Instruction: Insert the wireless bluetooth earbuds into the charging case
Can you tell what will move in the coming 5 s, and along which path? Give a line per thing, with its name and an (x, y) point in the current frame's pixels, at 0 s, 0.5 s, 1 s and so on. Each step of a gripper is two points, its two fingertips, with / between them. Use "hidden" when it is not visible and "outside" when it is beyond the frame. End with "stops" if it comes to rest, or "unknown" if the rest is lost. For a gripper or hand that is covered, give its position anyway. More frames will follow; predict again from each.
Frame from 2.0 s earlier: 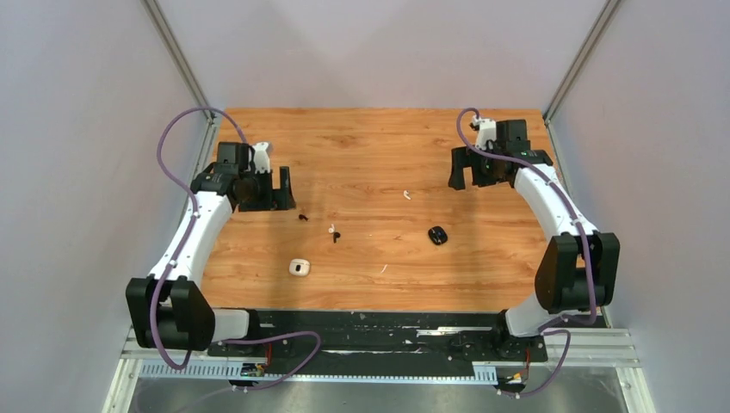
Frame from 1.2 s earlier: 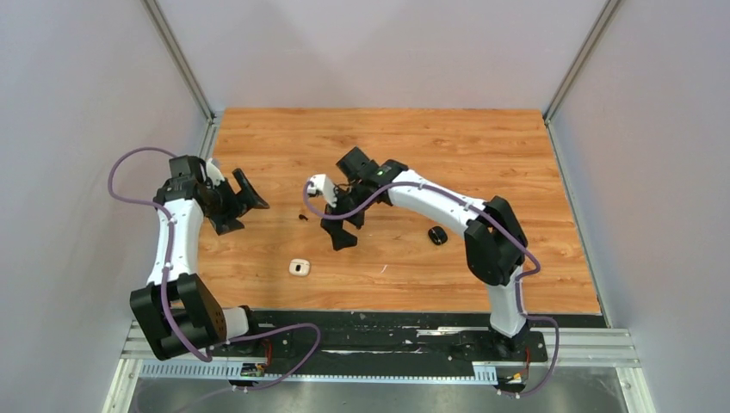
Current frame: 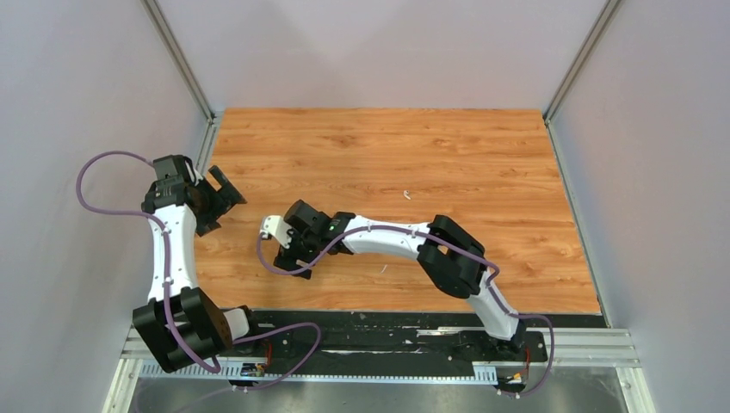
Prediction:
white charging case: (299, 267) hidden hidden hidden (359, 140) (353, 140) (356, 141) (361, 152) (362, 171) (360, 178) (362, 178)
robot's left gripper: (220, 224)/(243, 201) (220, 225)/(244, 202) (249, 209)/(269, 191) (324, 127)/(335, 145) (352, 140)/(355, 158) (359, 141)/(361, 151) (362, 141)/(362, 147) (362, 159)/(362, 166) (364, 173)/(364, 181) (362, 179)/(363, 187) (363, 179)/(363, 187)
robot's right gripper: (294, 274)/(301, 247) (300, 270)/(303, 256) (332, 230)/(336, 215) (360, 154)/(367, 136) (361, 149)/(364, 132) (353, 150)/(356, 134) (355, 158)/(362, 123) (382, 155)/(399, 117) (372, 184)/(379, 158) (366, 184)/(375, 164) (372, 154)/(385, 136)

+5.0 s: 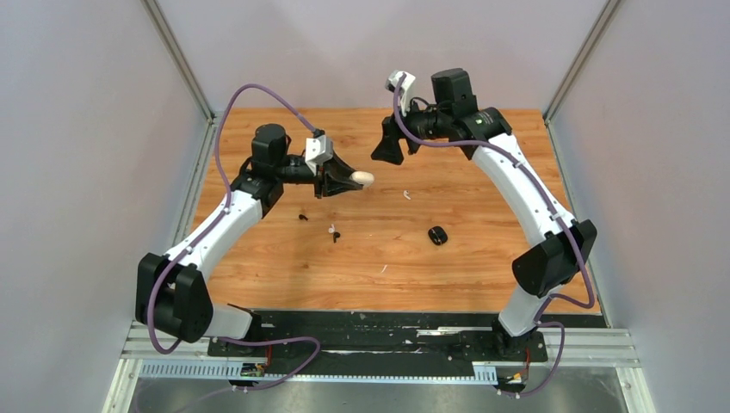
robot's left gripper: (362, 179)/(363, 186) (366, 176)/(366, 183) (366, 176)/(366, 183) (367, 172)/(367, 179) (368, 176)/(368, 183) (369, 173)/(369, 179) (370, 170)/(370, 176) (364, 161)/(369, 179) (355, 150)/(360, 162) (356, 160)/(358, 168) (356, 166)/(357, 169)
robot's right gripper: (372, 156)/(385, 138) (373, 185)/(381, 160) (369, 182)/(375, 164) (371, 176)/(377, 160) (377, 163)/(384, 148) (374, 162)/(379, 149) (373, 161)/(374, 157) (374, 163)/(375, 161) (365, 172)/(365, 170) (364, 169)/(364, 167) (362, 166)/(362, 164)

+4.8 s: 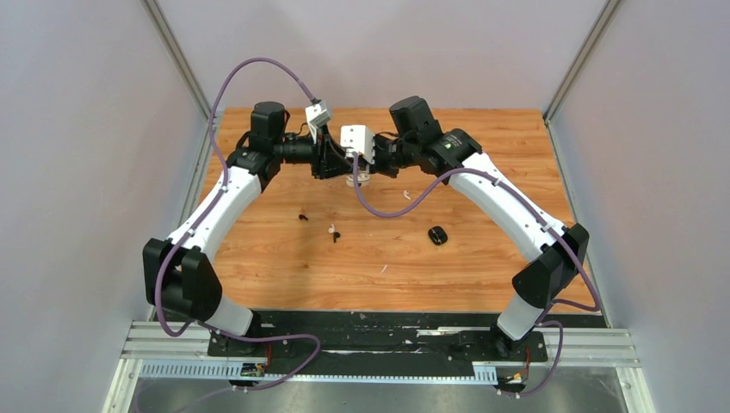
robot's right gripper: (362, 167)/(362, 165) (361, 166)/(361, 164) (360, 166)/(360, 164) (359, 166)/(359, 165) (359, 167)/(359, 165) (359, 166)/(359, 165) (368, 154)/(378, 122) (396, 165)/(410, 144) (397, 161)/(409, 145) (376, 163)/(377, 150) (360, 164)/(361, 153)

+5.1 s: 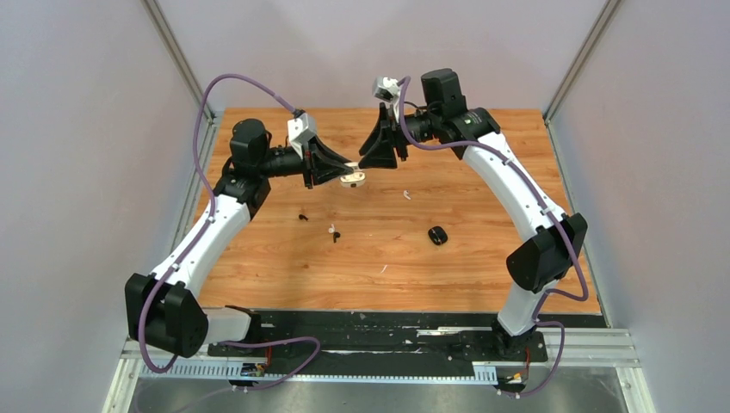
white charging case: (352, 176) (354, 173) (355, 171) (357, 169) (357, 170) (356, 170) (355, 170) (352, 171) (347, 170) (336, 170) (333, 173)
robot's left gripper: (352, 165)/(353, 169) (353, 162)/(354, 166) (352, 155)/(355, 166) (352, 158)/(354, 165) (351, 155)/(353, 162) (350, 155)/(351, 159) (351, 157)/(352, 160) (351, 158)/(351, 158) (343, 158)/(343, 158) (331, 159)/(331, 159) (328, 164)/(328, 164)
robot's right gripper: (359, 165)/(359, 154) (358, 165)/(358, 160) (359, 162)/(359, 160) (360, 156)/(360, 155) (358, 159)/(358, 158) (358, 159)/(359, 157) (358, 159)/(359, 157) (359, 159)/(363, 141) (406, 159)/(414, 144) (411, 186)/(415, 180) (410, 190)/(414, 185)

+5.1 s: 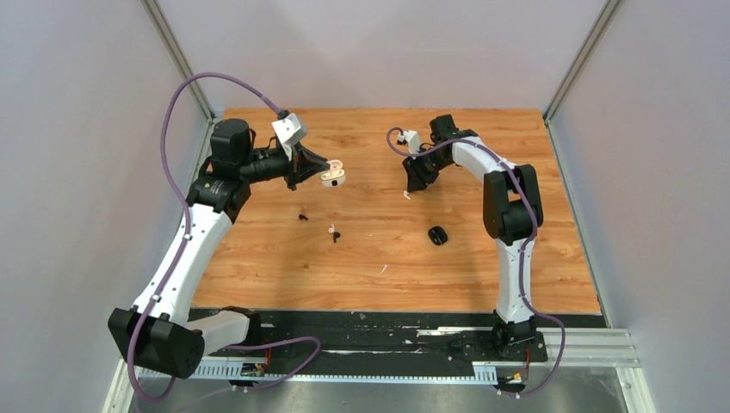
white charging case: (333, 173) (332, 175) (332, 177) (332, 177) (332, 175) (333, 175) (333, 173) (337, 164) (344, 147) (347, 131) (348, 124)
robot's left gripper: (328, 164)/(328, 164) (328, 165)/(328, 165) (328, 167)/(328, 167) (327, 168)/(327, 168) (328, 166)/(328, 166) (328, 165)/(328, 165) (328, 165)/(328, 165) (330, 159)/(330, 159) (344, 139)/(344, 139) (340, 119)/(340, 119) (343, 118)/(343, 118)
robot's right gripper: (409, 190)/(413, 184) (403, 192)/(406, 187) (402, 194)/(405, 190) (399, 195)/(403, 190) (399, 195)/(404, 189) (402, 195)/(407, 189) (405, 193)/(407, 191) (408, 144)/(411, 143) (376, 91)/(379, 89) (362, 92)/(366, 91) (352, 105)/(356, 104)

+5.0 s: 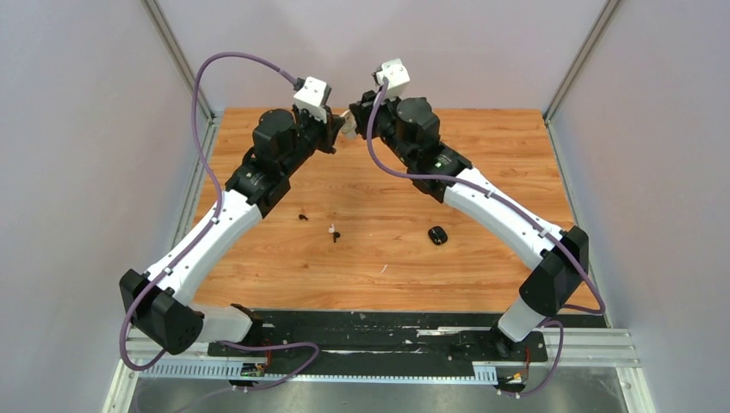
robot's right gripper: (352, 106)/(356, 104) (350, 107)/(353, 104) (351, 106)/(355, 103) (351, 109)/(355, 107) (352, 110)/(356, 108) (354, 114)/(358, 111) (358, 110)/(362, 108) (357, 114)/(361, 111) (356, 117)/(360, 114) (351, 126)/(361, 118) (340, 134)/(365, 111)

